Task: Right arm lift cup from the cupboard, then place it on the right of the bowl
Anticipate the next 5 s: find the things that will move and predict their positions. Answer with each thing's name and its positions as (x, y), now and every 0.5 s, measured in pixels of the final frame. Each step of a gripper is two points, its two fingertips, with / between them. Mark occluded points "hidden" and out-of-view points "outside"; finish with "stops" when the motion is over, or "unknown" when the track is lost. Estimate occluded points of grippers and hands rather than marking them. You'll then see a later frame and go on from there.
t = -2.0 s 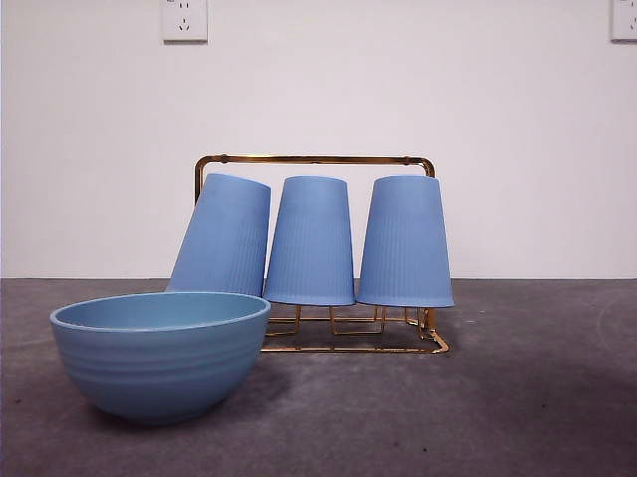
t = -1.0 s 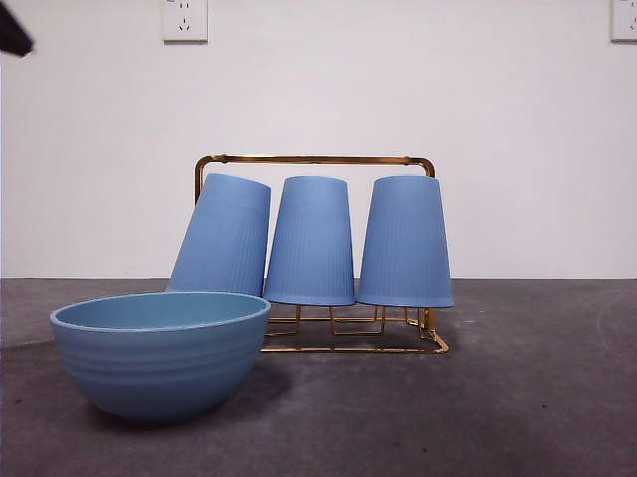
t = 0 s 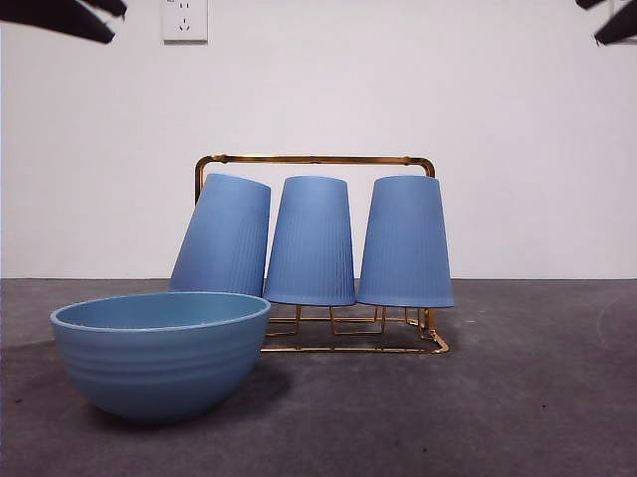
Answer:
blue ribbed cup: (406, 242) (406, 242) (406, 242) (406, 242) (407, 242) (409, 224) (419, 149) (458, 116) (414, 143) (343, 152) (294, 136)
left black gripper: (111, 39)/(125, 11) (101, 64)/(125, 3) (101, 72)/(129, 0) (103, 72)/(132, 0) (106, 74)/(136, 0) (116, 98)/(156, 9) (134, 162)/(192, 51) (172, 222)/(233, 77) (214, 214)/(267, 39) (237, 172)/(277, 4) (250, 105)/(278, 13)
right black gripper: (579, 4)/(597, 40) (560, 1)/(609, 68) (486, 44)/(561, 113) (403, 134)/(487, 160) (368, 202)/(447, 205) (381, 185)/(443, 185) (397, 103)/(464, 112) (449, 46)/(528, 76) (434, 51)/(508, 130) (388, 67)/(431, 175) (345, 54)/(385, 171)

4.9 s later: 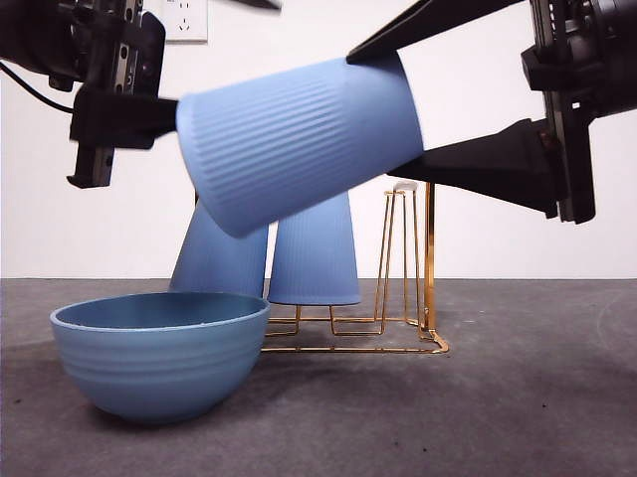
blue ribbed cup: (298, 142) (278, 112) (253, 177) (300, 196) (327, 216) (337, 265) (352, 308) (372, 316) stops
left black gripper: (249, 118)/(281, 8) (253, 56)/(268, 34) (260, 126)/(271, 114) (313, 144)/(322, 135) (355, 175)/(365, 168) (377, 235)/(387, 230) (392, 284)/(402, 285) (347, 267)/(467, 269) (165, 115)/(229, 107) outside outside
right black gripper: (347, 60)/(387, 173) (337, 34)/(376, 165) (394, 34)/(457, 199) (559, 1)/(606, 156) outside outside outside outside outside outside outside

